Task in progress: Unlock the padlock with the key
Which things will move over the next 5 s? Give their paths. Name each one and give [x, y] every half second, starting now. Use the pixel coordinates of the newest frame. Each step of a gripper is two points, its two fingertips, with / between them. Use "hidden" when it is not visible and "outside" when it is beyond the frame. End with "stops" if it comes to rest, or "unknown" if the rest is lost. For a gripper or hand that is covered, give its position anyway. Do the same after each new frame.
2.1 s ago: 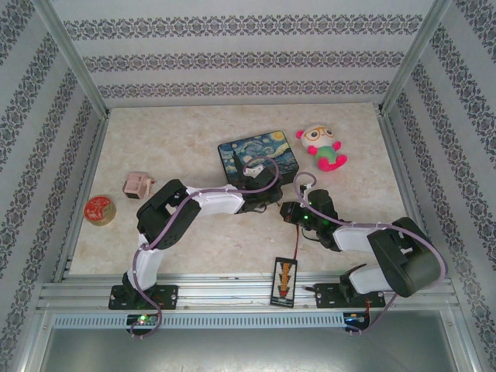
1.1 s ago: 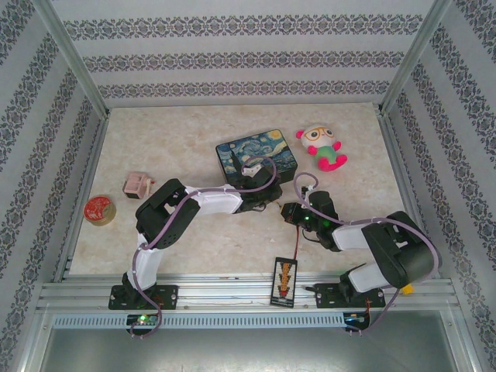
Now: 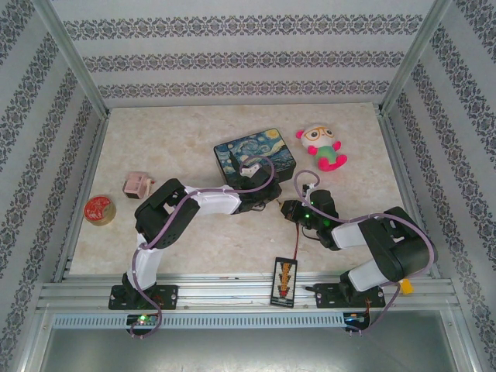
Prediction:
small metal key: [281, 204] [280, 203] [280, 199] [279, 197] stops
robot's right gripper: [281, 205]/[282, 205] [281, 205]/[281, 205] [280, 201]/[280, 201] stops

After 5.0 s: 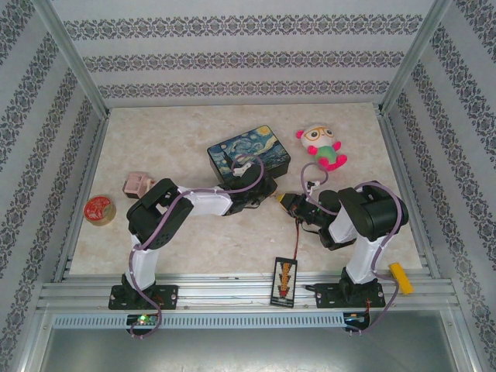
small metal key: [278, 195] [278, 196] [278, 196] [278, 196] [278, 196] [277, 196] [276, 195] [275, 198] [274, 203] stops
robot's right gripper: [279, 198]/[279, 198] [279, 198]/[279, 198] [279, 198]/[279, 198] [280, 196]/[280, 196] [279, 194]/[279, 195] [277, 194]/[277, 194] [277, 193]/[277, 193] [277, 189]/[277, 192] [282, 186]/[283, 191] [278, 193]/[283, 195] [281, 213]/[288, 212]

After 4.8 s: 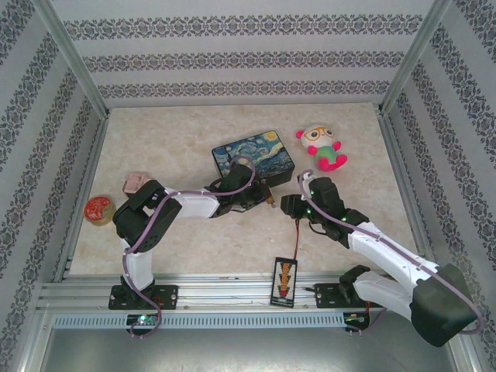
robot's right gripper: [282, 200]/[288, 200] [280, 216]/[289, 214] [285, 211]/[290, 210] [278, 202]/[280, 202] [274, 200]/[276, 201] [274, 198]/[275, 199] [275, 195]/[276, 196] [272, 207]/[276, 206] [271, 211]/[277, 210] [269, 212]/[277, 210] [269, 207]/[272, 206]

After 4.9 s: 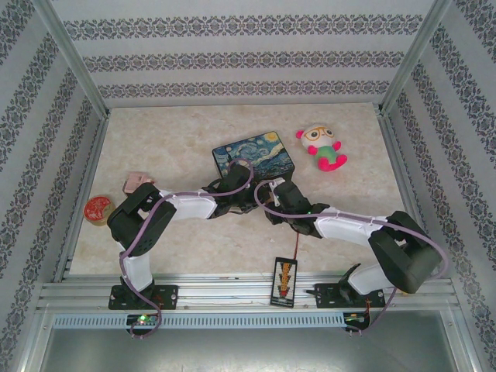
brass padlock: [267, 195] [266, 194] [265, 193] [264, 192] [265, 190] [267, 185] [267, 184] [267, 183] [267, 182] [264, 188] [262, 193]
small metal key: [272, 207] [271, 206] [270, 205] [269, 204] [270, 201] [274, 196] [274, 194] [274, 193] [272, 193] [269, 199] [267, 205]
robot's left gripper: [268, 199]/[269, 198] [267, 198]/[268, 197] [266, 197]/[268, 196] [266, 197]/[268, 196] [265, 198]/[268, 195] [258, 205]/[271, 195] [255, 199]/[271, 187] [258, 190]/[269, 183] [265, 188]/[270, 184] [267, 188]/[267, 188] [262, 196]/[263, 196]
robot's right gripper: [267, 208]/[273, 206] [269, 206]/[271, 205] [267, 205]/[268, 205] [268, 204]/[268, 204] [269, 203]/[270, 203] [272, 197]/[273, 197] [273, 196]/[273, 197] [273, 195]/[273, 195] [272, 194]/[272, 194] [277, 192]/[281, 194] [270, 210]/[276, 209]

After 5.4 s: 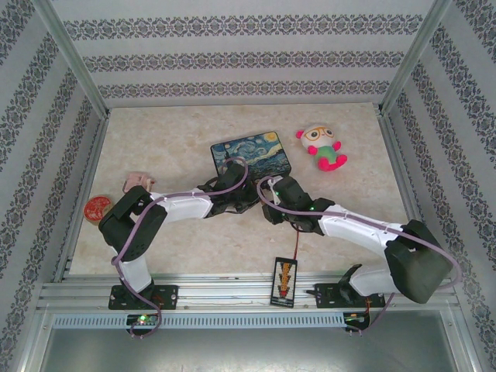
small metal key: [264, 207] [264, 207] [264, 207] [266, 206] [272, 205] stops
robot's left gripper: [262, 197]/[262, 197] [262, 198]/[262, 198] [261, 199]/[263, 198] [261, 202]/[266, 198] [255, 206]/[268, 196] [237, 197]/[257, 184] [198, 186]/[222, 176] [180, 184]/[208, 179] [169, 185]/[197, 179] [171, 189]/[198, 183] [172, 189]/[199, 183]
robot's right gripper: [266, 209]/[272, 207] [264, 208]/[270, 206] [266, 208]/[267, 208] [268, 208]/[269, 208] [272, 206]/[272, 206] [272, 205]/[274, 205] [275, 204]/[280, 205] [274, 200]/[285, 202] [268, 201]/[282, 199] [266, 202]/[279, 199] [271, 200]/[276, 199]

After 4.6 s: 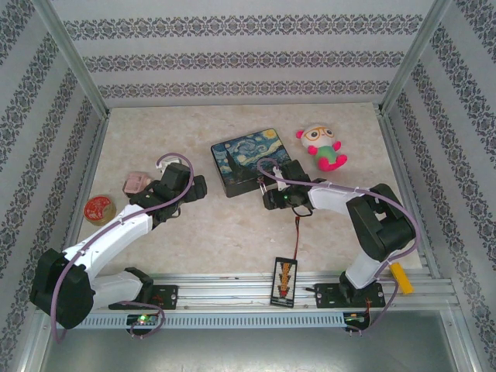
small metal key: [271, 205] [275, 203] [272, 205] [270, 205] [270, 206] [267, 206] [261, 205] [254, 203] stops
robot's left gripper: [171, 189]/[199, 183] [173, 189]/[200, 184] [185, 184]/[214, 181] [206, 176]/[234, 175] [210, 176]/[237, 176] stops
robot's right gripper: [266, 202]/[279, 199] [271, 200]/[276, 199] [271, 200]/[275, 200] [267, 203]/[270, 204] [267, 204]/[269, 205] [263, 203]/[266, 205] [262, 202]/[264, 204] [260, 199]/[261, 199] [267, 199]/[268, 199] [265, 194]/[269, 198] [252, 196]/[265, 201]

